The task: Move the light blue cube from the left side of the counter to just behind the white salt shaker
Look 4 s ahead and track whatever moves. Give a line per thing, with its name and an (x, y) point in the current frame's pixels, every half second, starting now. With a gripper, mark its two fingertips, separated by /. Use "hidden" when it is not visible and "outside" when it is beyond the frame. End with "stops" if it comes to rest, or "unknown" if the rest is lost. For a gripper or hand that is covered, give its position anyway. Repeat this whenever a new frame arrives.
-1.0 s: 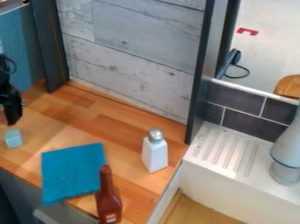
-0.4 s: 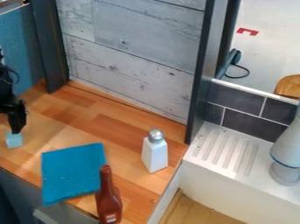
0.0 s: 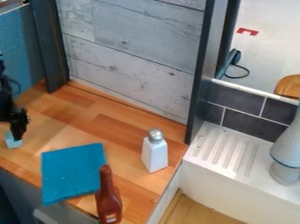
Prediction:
light blue cube: (14, 139) (13, 139) (9, 139) (23, 140) (70, 145) (105, 138) (125, 131) (131, 131) (133, 131)
black robot gripper: (17, 140)/(0, 136) (19, 147)/(0, 143) (15, 150)/(0, 146) (30, 151)/(13, 148) (77, 156)/(61, 150) (111, 149)/(97, 143) (129, 145)/(114, 138) (137, 145)/(117, 135) (142, 134)/(118, 123)

